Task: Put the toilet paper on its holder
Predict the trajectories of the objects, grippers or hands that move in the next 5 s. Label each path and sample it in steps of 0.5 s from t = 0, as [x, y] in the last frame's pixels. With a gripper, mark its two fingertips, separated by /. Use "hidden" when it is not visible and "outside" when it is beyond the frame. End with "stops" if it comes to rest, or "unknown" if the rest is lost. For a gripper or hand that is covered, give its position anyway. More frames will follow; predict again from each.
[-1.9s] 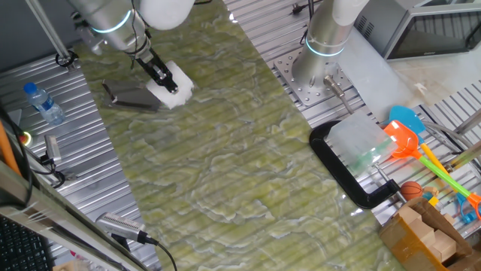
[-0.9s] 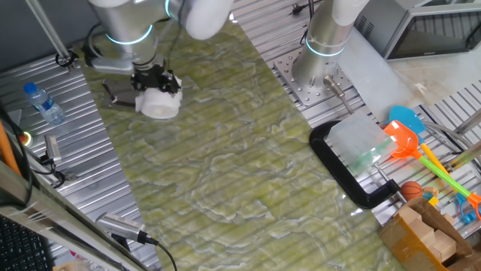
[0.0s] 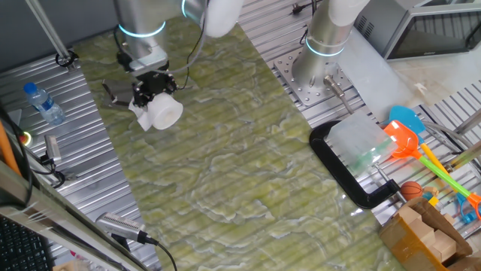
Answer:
white toilet paper roll: [160, 108] [159, 105] [159, 104] [158, 103] [158, 102] [157, 101] [157, 100] stops
silver microwave oven: [421, 23] [421, 23] [421, 23] [421, 23] [421, 23] [421, 23] [417, 21] [410, 19] stops
gripper: [168, 99]/[147, 109] [166, 96]/[147, 107] [165, 94]/[146, 106] [165, 92]/[146, 104] [163, 93]/[145, 105] [163, 93]/[145, 105] [162, 90]/[145, 102] stops

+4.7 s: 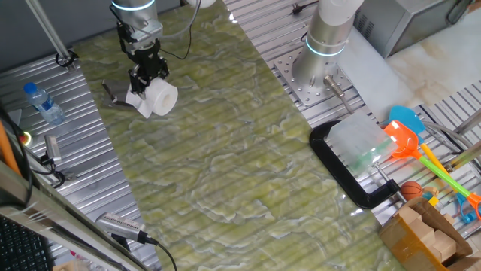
white toilet paper roll: [156, 96] [156, 96] [156, 96] [157, 96] [157, 96] [157, 95] [155, 92] [151, 90] [145, 88] [141, 87] [141, 87]
silver microwave oven: [409, 18] [413, 17] [420, 16] [435, 13] [446, 11] [450, 11] stops
gripper: [162, 87]/[145, 99] [162, 87]/[145, 99] [161, 87]/[145, 99] [162, 87]/[146, 99] [162, 87]/[145, 100] [161, 87]/[146, 100] [160, 83]/[146, 96] [156, 81]/[143, 94] [149, 79]/[137, 93] [145, 78]/[133, 92] [146, 77]/[133, 91]

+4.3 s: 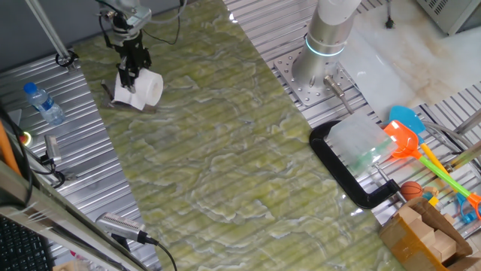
white toilet paper roll: [141, 87] [141, 87] [141, 87] [140, 86] [139, 86] [136, 84] [130, 80] [126, 79] [122, 79] [119, 78] [119, 77]
gripper: [146, 79]/[134, 93] [145, 77]/[132, 91] [145, 78]/[131, 92] [146, 77]/[132, 91] [144, 77]/[133, 92] [142, 74]/[133, 90] [134, 72]/[125, 87] [129, 71]/[121, 86] [125, 70]/[117, 85] stops

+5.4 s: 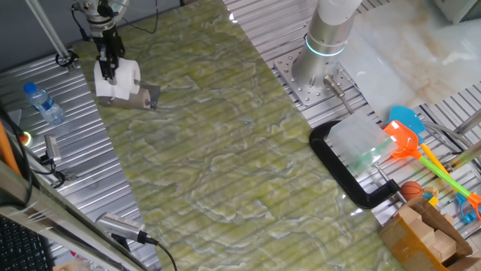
white toilet paper roll: [118, 77] [118, 87] stops
gripper: [122, 69]/[114, 85] [120, 65]/[111, 86] [120, 64]/[111, 85] [119, 67]/[110, 84] [123, 70]/[114, 83] [127, 71]/[115, 83] [129, 78]/[121, 83] [129, 83]/[129, 83] [136, 85]/[136, 85] [143, 87]/[143, 87] [149, 90]/[149, 90]

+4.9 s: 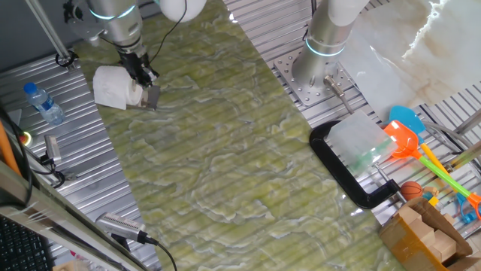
gripper: [148, 89]/[148, 89] [155, 95]/[155, 95] [164, 98]/[164, 98] [164, 98]/[164, 98] [164, 98]/[164, 98] [164, 98]/[164, 98] [167, 101]/[167, 101] [183, 97]/[183, 97] [186, 95]/[186, 95] [189, 93]/[189, 93] [191, 91]/[191, 91]

